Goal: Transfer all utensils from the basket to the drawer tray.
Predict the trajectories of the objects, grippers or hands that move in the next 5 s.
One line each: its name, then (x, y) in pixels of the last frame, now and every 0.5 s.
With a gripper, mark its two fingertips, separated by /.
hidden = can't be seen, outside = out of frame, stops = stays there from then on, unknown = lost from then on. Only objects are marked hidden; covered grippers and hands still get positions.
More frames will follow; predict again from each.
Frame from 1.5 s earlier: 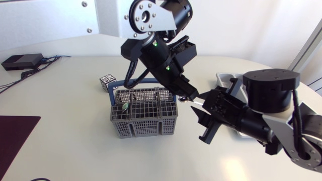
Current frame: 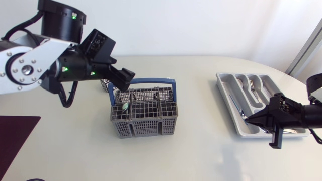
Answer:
metal teaspoon: (254, 122) (264, 124) (273, 126) (281, 128) stops
light green plastic spoon: (127, 116) (129, 117) (131, 118) (132, 119) (133, 120) (131, 118) (130, 116) (130, 115) (131, 115) (131, 115) (129, 106)
robot's left gripper: (118, 61)/(135, 73) (116, 80)/(130, 94) (113, 87)/(126, 101) (115, 90)/(128, 106) (104, 85)/(119, 105) (112, 90)/(125, 108) (115, 93)/(126, 109) (123, 97)/(133, 114) (124, 96)/(135, 113) (124, 95)/(135, 112) (120, 79)/(134, 97)
robot's right gripper: (244, 122)/(244, 122) (276, 126)/(276, 126) (277, 133)/(276, 128) (273, 120)/(273, 108) (266, 124)/(266, 110) (263, 129)/(263, 115) (259, 130)/(259, 116) (256, 132)/(255, 118) (255, 133)/(255, 118) stops

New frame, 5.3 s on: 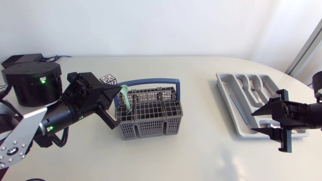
light green plastic spoon: (127, 102) (122, 99) (133, 88) (144, 77) (151, 72) (154, 72) (155, 73) (186, 87) (238, 111) (261, 121) (278, 128)
robot's left gripper: (114, 79)/(130, 96) (104, 76)/(123, 93) (102, 61)/(124, 76) (123, 54)/(143, 60) (132, 56)/(152, 60) (136, 57)/(156, 60) (137, 60)/(156, 64) (93, 10)/(117, 10) (87, 42)/(109, 50) (111, 86)/(126, 102) (113, 98)/(129, 117)
robot's right gripper: (250, 131)/(251, 116) (240, 126)/(242, 110) (204, 114)/(210, 99) (161, 93)/(171, 79) (149, 84)/(158, 74) (149, 78)/(153, 74) (151, 78)/(152, 77) (170, 89)/(170, 89) (228, 113)/(228, 113) (271, 125)/(271, 125) (278, 130)/(277, 125)

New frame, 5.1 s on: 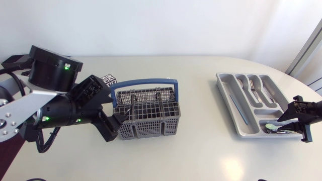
long metal teaspoon: (128, 121) (128, 121) (128, 121) (128, 121) (128, 119) (125, 112) (126, 89) (147, 72) (165, 80) (168, 78) (170, 76)
robot's left gripper: (113, 99)/(128, 119) (118, 109)/(132, 128) (119, 101)/(134, 118) (118, 104)/(133, 121) (118, 101)/(133, 117) (112, 84)/(131, 102) (112, 65)/(112, 66) (141, 57)/(141, 57) (152, 67)/(153, 67) (159, 63)/(159, 63) (161, 64)/(161, 64)
robot's right gripper: (278, 131)/(277, 123) (280, 123)/(281, 108) (284, 115)/(288, 96) (274, 118)/(278, 96) (270, 123)/(273, 101) (263, 125)/(266, 104) (253, 119)/(257, 97) (215, 102)/(225, 80) (169, 93)/(180, 77) (161, 81)/(166, 76) (164, 78)/(164, 78)

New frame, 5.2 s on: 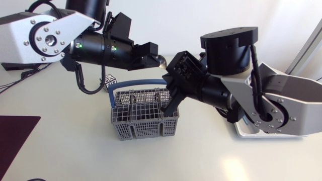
long metal teaspoon: (172, 75) (171, 75) (172, 75) (173, 76) (176, 83) (214, 98) (260, 115) (280, 125) (289, 130) (290, 130) (292, 130)
robot's left gripper: (161, 64)/(161, 64) (161, 64)/(161, 64) (161, 65)/(161, 65) (162, 66)/(163, 66) (150, 41)/(169, 36) (99, 16)/(127, 19) (95, 71)/(117, 80) (82, 80)/(104, 88) (75, 83)/(98, 93) (86, 103)/(105, 113) (87, 104)/(105, 115)
robot's right gripper: (164, 78)/(164, 78) (171, 81)/(176, 76) (170, 83)/(179, 72) (167, 76)/(169, 73) (168, 81)/(168, 81) (203, 96)/(203, 96) (260, 114)/(260, 114) (277, 127)/(277, 127) (275, 120)/(276, 105) (212, 121)/(215, 103) (264, 124)/(272, 110)

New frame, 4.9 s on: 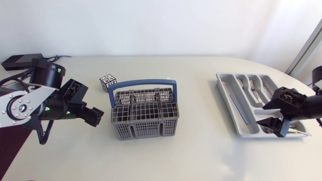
long metal teaspoon: (292, 130) (293, 129) (292, 129) (292, 128) (292, 128) (292, 129) (292, 129) (288, 128) (284, 128) stops
robot's left gripper: (87, 104)/(105, 114) (88, 105)/(106, 115) (89, 105)/(107, 116) (89, 106)/(107, 117) (90, 107)/(108, 118) (91, 107)/(109, 118) (91, 107)/(109, 118) (92, 107)/(110, 119) (92, 107)/(110, 119) (86, 105)/(104, 115) (94, 104)/(111, 114)
robot's right gripper: (255, 125)/(261, 110) (284, 125)/(293, 114) (292, 134)/(298, 123) (292, 132)/(293, 128) (285, 128)/(285, 126) (290, 133)/(291, 126) (290, 132)/(290, 131) (282, 129)/(282, 129) (282, 132)/(282, 122) (279, 114)/(282, 97) (206, 113)/(210, 100)

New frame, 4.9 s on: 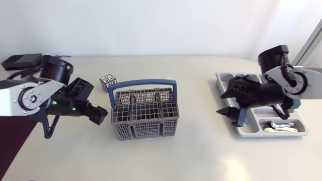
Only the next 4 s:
grey cutlery basket with blue handle: (144, 110) (156, 106) (156, 105) stops
robot's left gripper: (92, 104)/(109, 114) (110, 96)/(126, 106) (111, 94)/(127, 104) (109, 95)/(125, 105) (88, 84)/(107, 92) (58, 74)/(82, 78) (40, 79)/(68, 82) (40, 101)/(67, 103) (40, 110)/(67, 111)
robot's right gripper: (216, 114)/(221, 99) (188, 116)/(189, 112) (185, 116)/(187, 112) (186, 116)/(188, 112) (202, 112)/(213, 96) (230, 89)/(252, 77) (247, 93)/(275, 86) (256, 97)/(288, 93) (256, 106)/(286, 104)

